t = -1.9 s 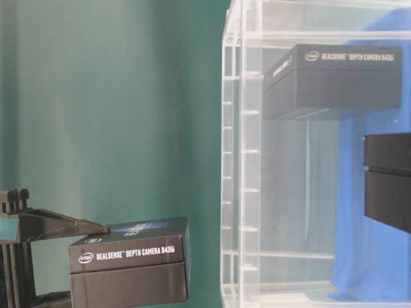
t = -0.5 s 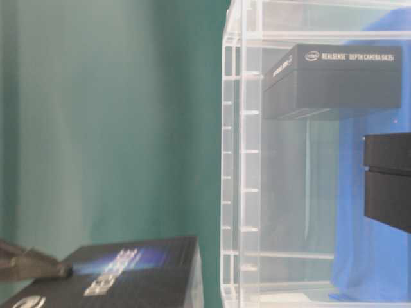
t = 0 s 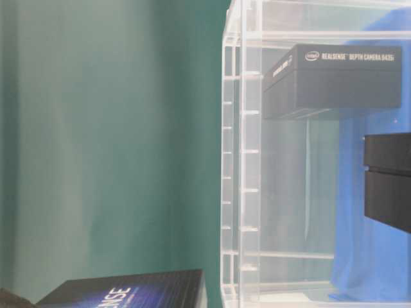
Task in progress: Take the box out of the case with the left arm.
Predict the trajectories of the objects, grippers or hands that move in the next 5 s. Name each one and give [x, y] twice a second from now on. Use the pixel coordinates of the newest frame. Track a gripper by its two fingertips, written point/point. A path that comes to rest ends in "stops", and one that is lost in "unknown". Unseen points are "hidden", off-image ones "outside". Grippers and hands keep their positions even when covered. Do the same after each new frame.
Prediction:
black RealSense camera box: [128, 296] [181, 302] hidden [389, 303] [388, 301] stops

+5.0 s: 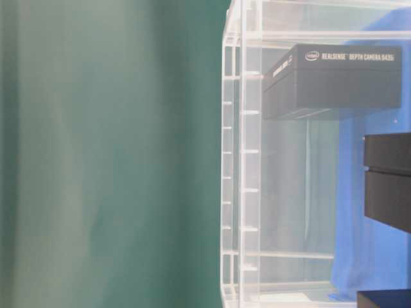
robot's left gripper: outside outside outside outside outside/[159, 305] [159, 255]/[146, 184] [177, 154]/[161, 80] [198, 117]/[186, 39] stops

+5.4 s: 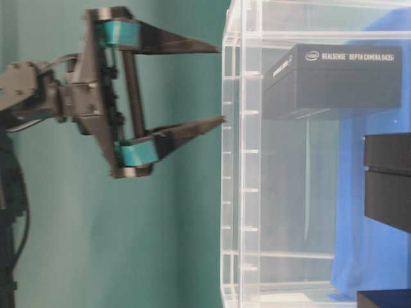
black RealSense camera box: [333, 81] [333, 81] [333, 81] [333, 81] [333, 81] [333, 81] [285, 81] [206, 68] [158, 68] [149, 69] [150, 69]
robot's left gripper: [218, 125]/[211, 48] [259, 126]/[251, 53] [282, 127]/[272, 56] [298, 128]/[288, 57] [299, 119]/[290, 65] [298, 115]/[290, 70] [255, 121]/[247, 74] [172, 104]/[160, 56] [130, 110]/[118, 62] stops

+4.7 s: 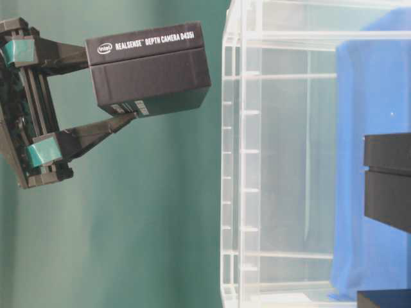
black RealSense camera box: [150, 69] [150, 69] [148, 51] [122, 36] [129, 33] [278, 32] [356, 47] [376, 54] [382, 51] [387, 48] [390, 46]
robot's left gripper: [130, 112]/[118, 63] [130, 112]/[118, 64] [126, 104]/[113, 51] [96, 74]/outside [91, 69]/outside [239, 59]/outside [354, 87]/[340, 4] [406, 87]/[391, 4] outside outside outside

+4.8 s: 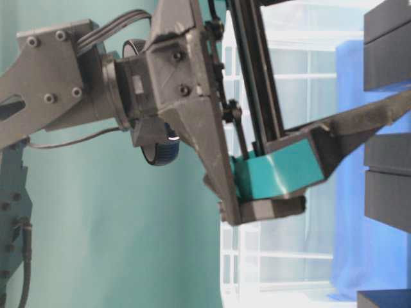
robot's left gripper: outside [406, 114]/outside [279, 86]/outside [256, 98]/outside [213, 234]/[183, 104] outside outside outside outside outside outside

